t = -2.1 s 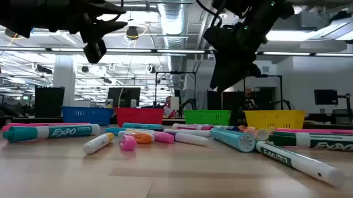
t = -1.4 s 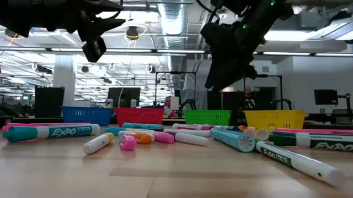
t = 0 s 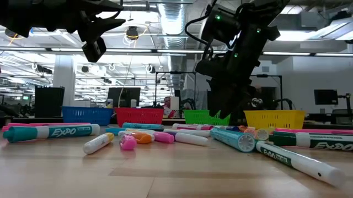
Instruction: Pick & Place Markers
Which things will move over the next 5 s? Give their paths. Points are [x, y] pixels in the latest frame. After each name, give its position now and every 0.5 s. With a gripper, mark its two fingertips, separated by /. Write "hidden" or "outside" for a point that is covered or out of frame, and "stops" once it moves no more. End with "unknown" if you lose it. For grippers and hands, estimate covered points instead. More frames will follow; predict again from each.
blue-capped marker: [224, 128] [224, 128] [225, 128] [226, 129] [227, 129] [229, 110] [232, 91] [258, 74] [270, 81] [273, 98] [278, 104]
robot's right gripper: [212, 116]/[220, 119] [214, 121]/[223, 122] [215, 130]/[223, 131] [218, 131]/[221, 131] [218, 131]/[221, 131] [219, 120]/[222, 121] [227, 91]/[230, 92] [255, 77]/[257, 76] [266, 85]/[268, 84] [272, 101]/[274, 100] [275, 108]/[277, 106]

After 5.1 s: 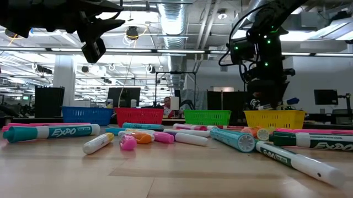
robot's right gripper: [275, 108]/[277, 106] [271, 108]/[274, 106] [271, 109]/[275, 105] [263, 94]/[268, 93] [232, 70]/[238, 72] [200, 78]/[205, 83] [201, 120]/[207, 122] [198, 119]/[204, 121] [198, 119]/[204, 120] [195, 117]/[202, 119] [195, 134]/[202, 135]

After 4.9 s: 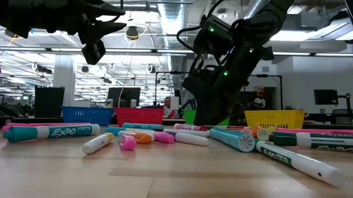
lime-green-capped marker: [205, 128] [206, 128] [203, 120] [210, 93] [237, 73] [268, 85] [279, 98] [281, 104] [281, 104] hidden hidden
robot's right gripper: [195, 133]/[201, 134] [198, 133]/[200, 133] [195, 125]/[198, 125] [197, 92]/[200, 93] [234, 68]/[237, 68] [264, 82]/[266, 81] [274, 103]/[278, 102] [275, 107]/[279, 106] [275, 107]/[279, 106] [273, 108]/[281, 105] [261, 100]/[269, 98]

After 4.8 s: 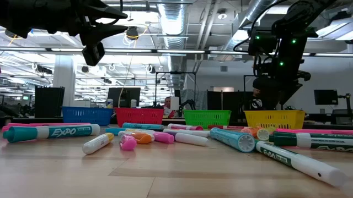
pink-capped marker: [185, 128] [185, 128] [185, 128] [185, 128] [185, 128] [189, 128] [195, 128] [201, 128] [208, 115] [215, 89] [223, 56]
robot's right gripper: [272, 108]/[281, 105] [232, 73]/[239, 77] [189, 66]/[196, 75] [165, 106]/[174, 111] [166, 112]/[178, 113] [174, 123]/[185, 123] [178, 139]/[190, 139] [182, 135]/[186, 136] [183, 125]/[187, 126] [189, 91]/[193, 93] [199, 58]/[202, 61]

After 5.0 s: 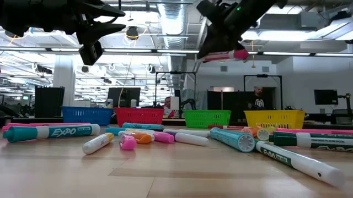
pink-capped marker: [223, 56] [250, 56] [265, 63] [276, 79] [279, 93] [279, 97] [280, 97] [280, 98] [280, 98] [280, 98] hidden
robot's right gripper: [199, 58]/[202, 61] [227, 62]/[230, 64] [247, 72]/[250, 72] [259, 90]/[262, 89] [261, 101]/[265, 100] [263, 102]/[266, 101] [264, 102]/[267, 101] [264, 102]/[267, 101] [263, 103]/[267, 102] [263, 103]/[267, 102] [260, 103]/[270, 101]

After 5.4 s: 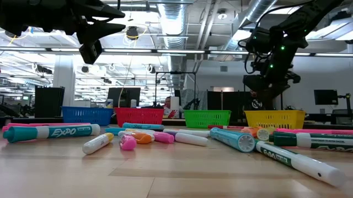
robot's left gripper: [126, 26]/[124, 16] [125, 26]/[123, 16] [126, 27]/[124, 17] [126, 28]/[125, 18] [127, 28]/[125, 18] [127, 28]/[125, 18] [125, 27]/[124, 17] [120, 22]/[118, 11] [121, 25]/[120, 14] [112, 26]/[112, 14] [113, 43]/[113, 32]
robot's right gripper: [259, 103]/[268, 101] [250, 99]/[258, 98] [245, 96]/[252, 95] [245, 96]/[252, 95] [244, 96]/[252, 96] [225, 84]/[230, 86] [231, 76]/[235, 81] [278, 87]/[278, 92] [305, 100]/[304, 103] [306, 134]/[303, 131] [304, 144]/[302, 141]

